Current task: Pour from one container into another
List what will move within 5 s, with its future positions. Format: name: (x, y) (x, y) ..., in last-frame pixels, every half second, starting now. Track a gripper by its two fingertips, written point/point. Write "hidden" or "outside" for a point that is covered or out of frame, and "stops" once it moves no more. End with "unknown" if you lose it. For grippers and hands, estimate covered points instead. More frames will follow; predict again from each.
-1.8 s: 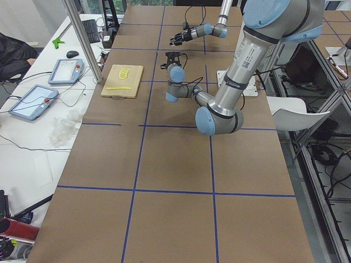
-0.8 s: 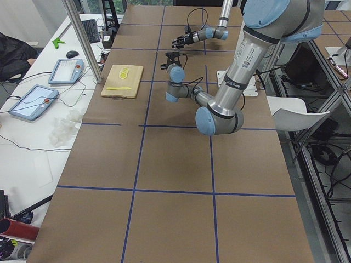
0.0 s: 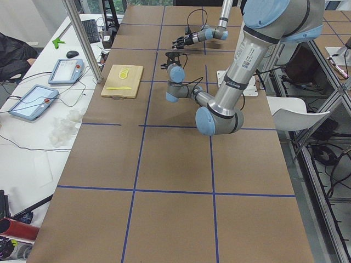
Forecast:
robot's right gripper: (171, 48)/(172, 44) (171, 48)/(172, 44) (171, 48)/(172, 45) (172, 49)/(172, 44) (172, 49)/(173, 43) (172, 49)/(173, 43) (172, 49)/(173, 43) (172, 49)/(173, 43) (173, 47)/(173, 41) (172, 44)/(173, 38) (172, 41)/(172, 35)

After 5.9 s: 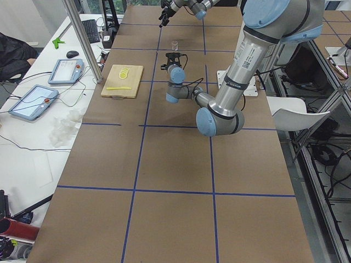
steel jigger: hidden hidden hidden hidden hidden hidden (155, 71) (151, 78) (147, 86) (149, 94) (151, 103)
robot's left gripper: (167, 65)/(170, 65) (167, 65)/(170, 65) (167, 65)/(170, 65) (167, 64)/(170, 64) (163, 63)/(166, 63) (158, 67)/(161, 67) (155, 75)/(158, 74) (145, 82)/(148, 80) (143, 90)/(145, 88) (150, 98)/(152, 95) (150, 108)/(151, 105)
robot's right gripper: (160, 28)/(159, 21) (161, 12)/(159, 6) (167, 4)/outside (171, 6)/(170, 1) (173, 6)/(172, 2) (174, 7)/(173, 2) (175, 7)/(174, 2) stops

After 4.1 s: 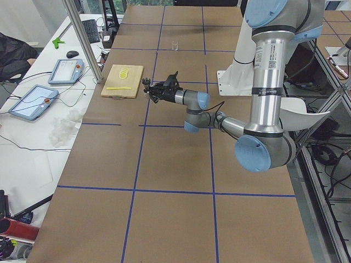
steel jigger: (146, 87) (149, 95) (152, 104) (155, 111) (159, 117) (162, 120) (166, 121) (170, 121) (173, 122) stops
robot's left gripper: (144, 91)/(146, 88) (151, 99)/(152, 96) (150, 109)/(151, 106) (151, 115)/(151, 112) (156, 120)/(157, 117) (159, 124)/(160, 121) (164, 123)/(165, 121) (168, 124)/(169, 121) (171, 125)/(172, 122) stops

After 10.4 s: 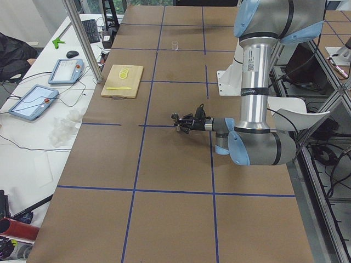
robot's left gripper: (174, 124)/(175, 122) (174, 125)/(175, 122) (173, 125)/(174, 122) (172, 126)/(173, 124) (172, 125)/(173, 122) (172, 125)/(173, 122) (172, 126)/(173, 122) (172, 126)/(174, 121) (173, 128)/(175, 119) (172, 126)/(175, 114) (170, 119)/(174, 107)

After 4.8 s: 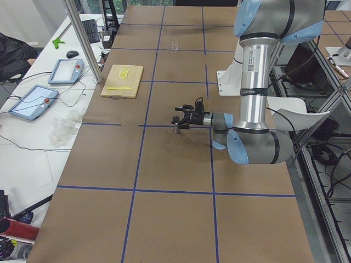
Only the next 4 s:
robot's left gripper: (171, 122)/(174, 110) (169, 115)/(174, 103) (156, 113)/(165, 105) (136, 129)/(148, 124) (121, 160)/(136, 155) (110, 181)/(127, 172) (133, 207)/(145, 190) (149, 203)/(155, 182) (147, 193)/(153, 173)

